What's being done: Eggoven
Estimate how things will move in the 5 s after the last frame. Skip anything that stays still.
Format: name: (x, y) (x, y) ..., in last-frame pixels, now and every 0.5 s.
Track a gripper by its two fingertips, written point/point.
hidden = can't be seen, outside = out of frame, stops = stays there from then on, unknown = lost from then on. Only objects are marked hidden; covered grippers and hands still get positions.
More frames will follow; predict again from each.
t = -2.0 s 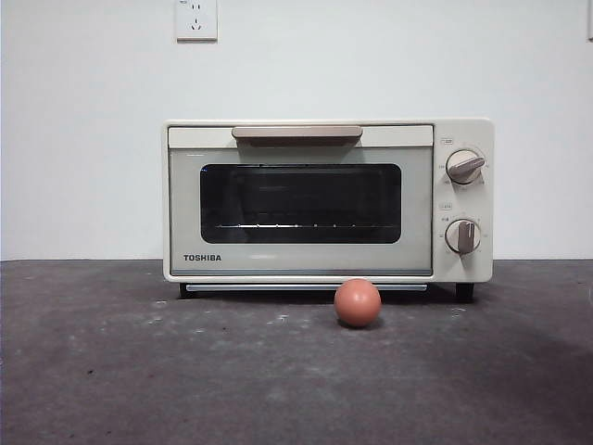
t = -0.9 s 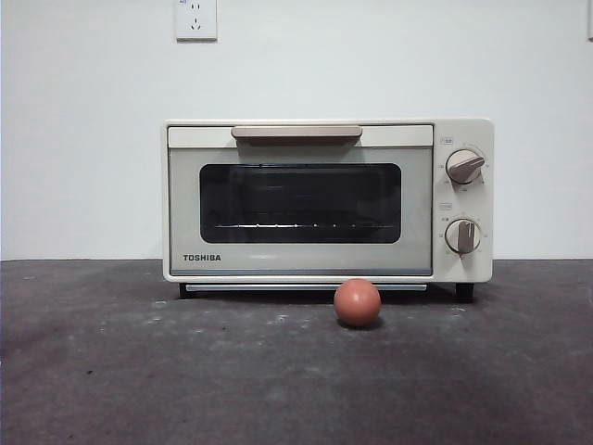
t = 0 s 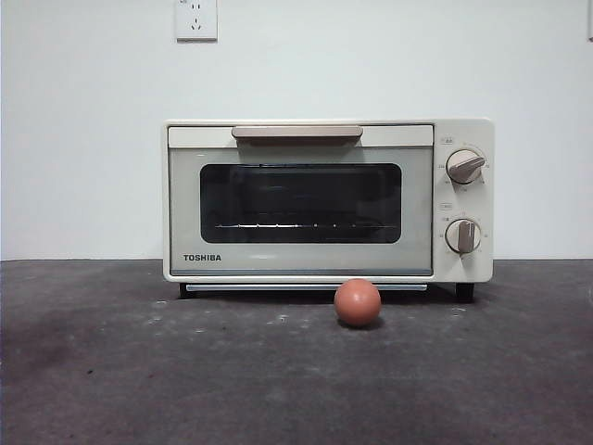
brown egg: (358, 302) (358, 302) (358, 302) (358, 302) (360, 302) (367, 299) (395, 118) (478, 1) hidden hidden hidden
left gripper: outside outside outside outside outside outside (117, 45)/(122, 36) (226, 74)/(230, 66) (267, 109)/(271, 103) (277, 127)/(283, 122) (287, 130)/(293, 124)
right gripper: outside (378, 140)/(441, 172) (340, 223)/(404, 240) (318, 288)/(381, 292) (321, 316)/(381, 316) (335, 315)/(383, 311) (352, 135)/(415, 129) (428, 1)/(479, 19) outside outside outside

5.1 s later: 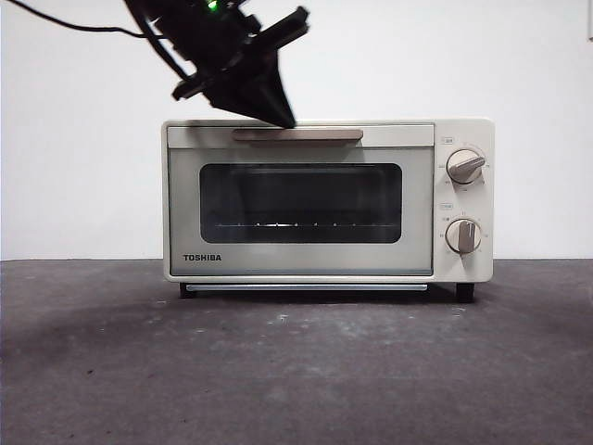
brown egg: hidden hidden hidden (374, 121) (348, 201) (348, 218) stops
toaster oven door: (301, 200) (298, 228) (296, 292) stops
left gripper: (289, 130)/(296, 124) (323, 209)/(331, 204) (293, 184)/(303, 180) (100, 7)/(109, 4) outside outside outside outside outside (74, 205)/(80, 197) (112, 297)/(118, 290)
right gripper: outside outside outside (335, 133)/(393, 133) (317, 210)/(367, 210) (316, 225)/(366, 225) (312, 223)/(371, 225) (316, 202)/(371, 207) (327, 149)/(371, 161) outside outside

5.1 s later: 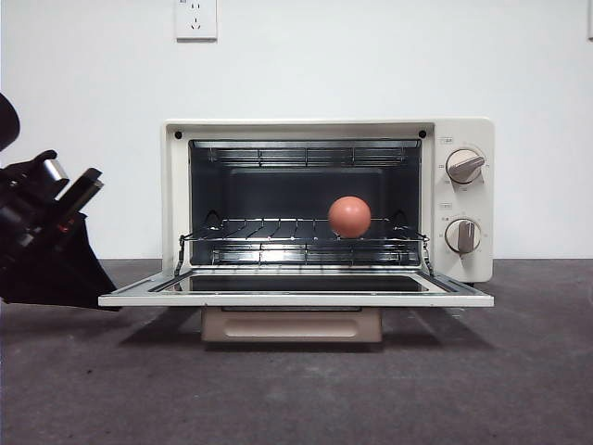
brown egg: (350, 218) (351, 208) (347, 206) stops
toaster oven door: (296, 292) (299, 261) (301, 215) (301, 200) stops
left gripper: (118, 311)/(123, 303) (152, 294)/(156, 285) (172, 210)/(174, 203) (176, 147)/(178, 140) (175, 108)/(178, 100) (122, 38)/(126, 29) (111, 46)/(116, 36) (111, 46)/(116, 36) outside outside outside
right gripper: outside outside outside outside outside (480, 35)/(497, 46) (484, 52)/(492, 59) stops

